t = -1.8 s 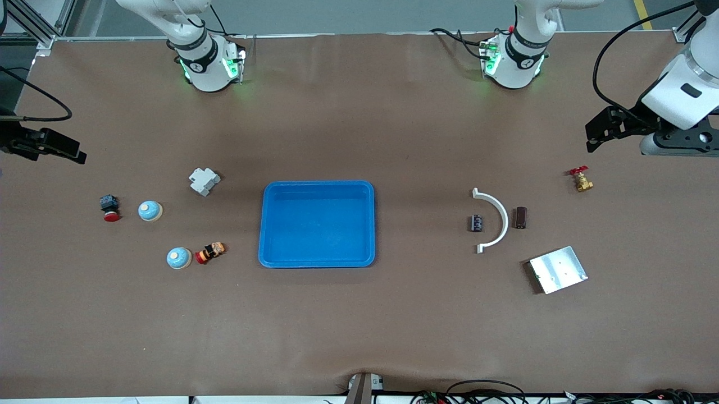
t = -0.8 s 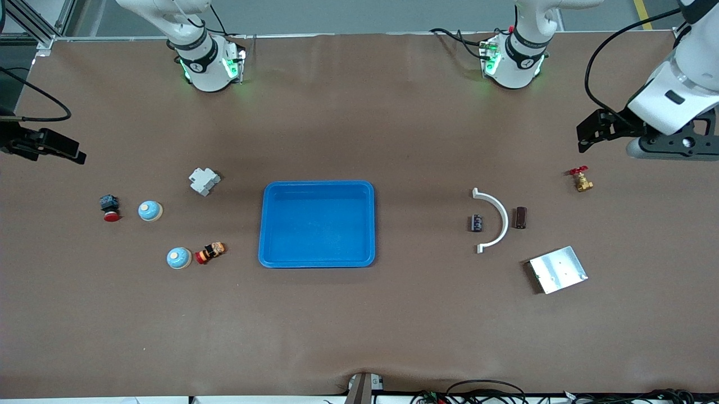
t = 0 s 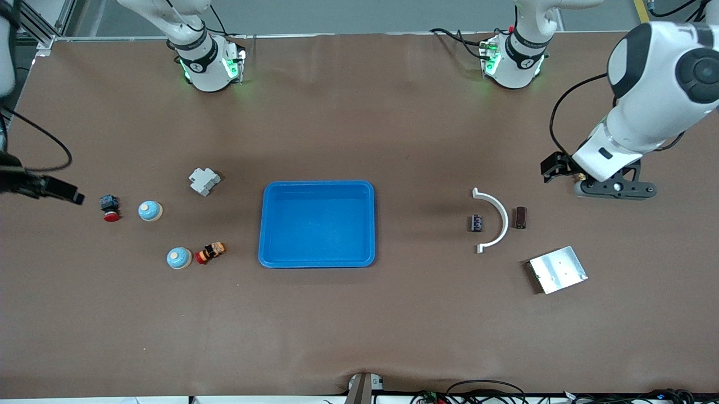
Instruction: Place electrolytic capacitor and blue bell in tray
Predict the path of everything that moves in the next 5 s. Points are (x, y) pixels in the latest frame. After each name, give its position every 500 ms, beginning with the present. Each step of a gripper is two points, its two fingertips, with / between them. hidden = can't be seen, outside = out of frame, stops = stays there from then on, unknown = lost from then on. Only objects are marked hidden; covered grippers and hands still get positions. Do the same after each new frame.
blue bell: (149, 210) (149, 210) (149, 210) (149, 210) (149, 210) (149, 210) (149, 211) (152, 213) (186, 216) (247, 215) (285, 212)
robot's left gripper: (547, 180)/(587, 182) (528, 194)/(564, 196) (512, 208)/(544, 211) (516, 215)/(547, 218) (511, 220)/(541, 222) (510, 221)/(539, 224) (511, 222)/(540, 224) (511, 219)/(539, 222) (523, 223)/(533, 223) (534, 224)/(543, 222) (521, 223)/(529, 217)
robot's right gripper: (43, 196)/(82, 201) (74, 220)/(104, 225) (117, 212)/(145, 216) (132, 212)/(159, 214) (135, 210)/(161, 210) (134, 208)/(160, 208) (140, 208)/(160, 208) (140, 209)/(158, 209) (172, 213)/(191, 214) (270, 207)/(290, 210) (275, 205)/(294, 209)

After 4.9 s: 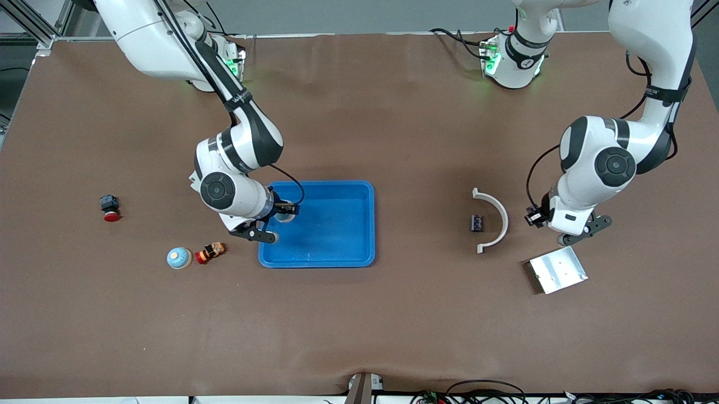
dark brown electrolytic capacitor: (535, 219) (493, 229) (452, 238) (416, 244) (387, 244) (366, 241) (357, 240) (352, 238) stops
robot's left gripper: (531, 222)/(540, 218) (492, 227)/(497, 218) (445, 235)/(447, 225) (411, 246)/(412, 236) (385, 243)/(385, 233) (367, 243)/(368, 233) (360, 242)/(362, 233) (353, 244)/(355, 235) (350, 244)/(351, 235) (348, 238)/(349, 229) (352, 237)/(352, 228)
robot's right gripper: (275, 206)/(294, 209) (278, 204)/(298, 208) (264, 208)/(292, 215) (204, 224)/(234, 225) (161, 244)/(192, 233) (154, 258)/(181, 239) (159, 262)/(184, 242) (160, 265)/(185, 245) (161, 266)/(186, 247) (161, 266)/(187, 247) (167, 264)/(184, 251)

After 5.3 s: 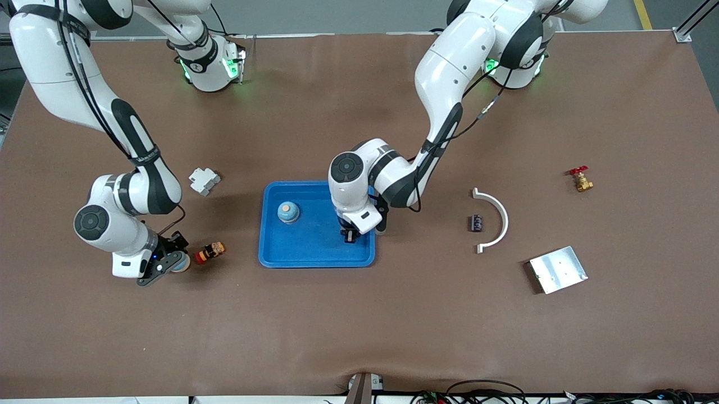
blue bell: (178, 260) (188, 257) (203, 253) (242, 245) (272, 238) (284, 236) stops
robot's left gripper: (352, 237)/(353, 228) (352, 240)/(354, 225) (356, 240)/(359, 213) (360, 241)/(365, 211) (371, 240)/(386, 211) (399, 234)/(421, 209) (436, 224)/(465, 206) (462, 217)/(495, 208) (450, 210)/(483, 207) (456, 213)/(488, 214) (461, 214)/(492, 216)
robot's right gripper: (167, 265)/(184, 252) (166, 258)/(183, 246) (194, 252)/(214, 244) (244, 240)/(265, 237) (263, 232)/(284, 232) (276, 231)/(296, 230) (268, 234)/(297, 233) (219, 245)/(251, 247) (161, 230)/(196, 235) (103, 197)/(142, 203) (37, 172)/(82, 175)

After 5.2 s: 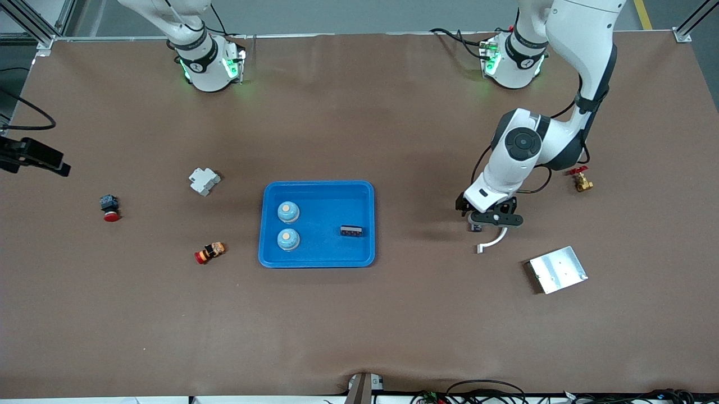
short black electrolytic capacitor: (476, 223) (476, 223) (476, 223) (476, 223) (469, 226) (449, 226) (424, 217) (407, 206) (387, 201) (366, 204) (356, 206)
robot's left gripper: (463, 214)/(494, 217) (465, 220)/(494, 223) (464, 222)/(491, 225) (470, 224)/(481, 226) (460, 228)/(470, 225) (448, 231)/(454, 224) (425, 217)/(430, 209) (408, 206)/(411, 196) (383, 202)/(384, 191) (366, 206)/(366, 196) (359, 209)/(359, 199)

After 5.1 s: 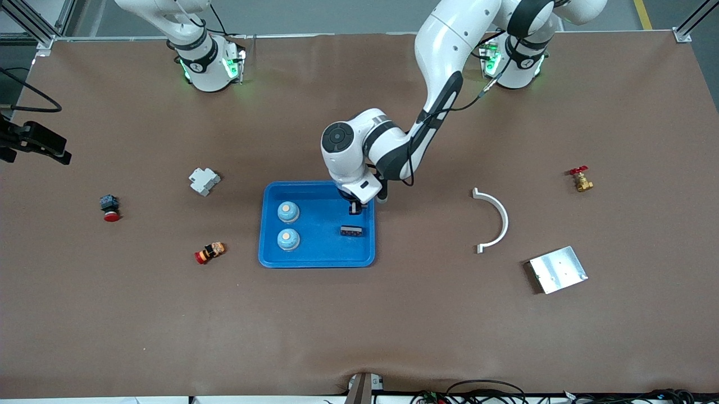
robot's left gripper: (358, 210)/(358, 200) (356, 210)/(356, 200) (352, 206)/(353, 197) (350, 204)/(351, 194) (351, 204)/(352, 195) (352, 205)/(352, 196) (353, 209)/(354, 200) (353, 219)/(355, 196) (351, 220)/(354, 194) (353, 222)/(360, 195) (365, 231)/(374, 202)
robot's right gripper: (17, 158)/(67, 160) (17, 158)/(67, 160) (16, 158)/(67, 160) (17, 158)/(67, 160) (24, 156)/(72, 157) (30, 150)/(77, 151) stops

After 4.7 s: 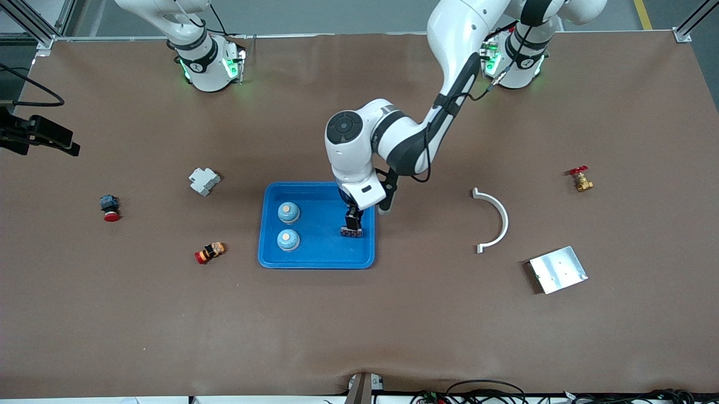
robot's left gripper: (356, 226)/(365, 198) (370, 228)/(383, 200) (392, 226)/(412, 198) (438, 227)/(466, 202) (448, 225)/(478, 202) (461, 224)/(500, 212) (488, 233)/(528, 225) (523, 242)/(565, 238) (548, 236)/(591, 232) (561, 215)/(603, 213) (564, 196)/(609, 196)

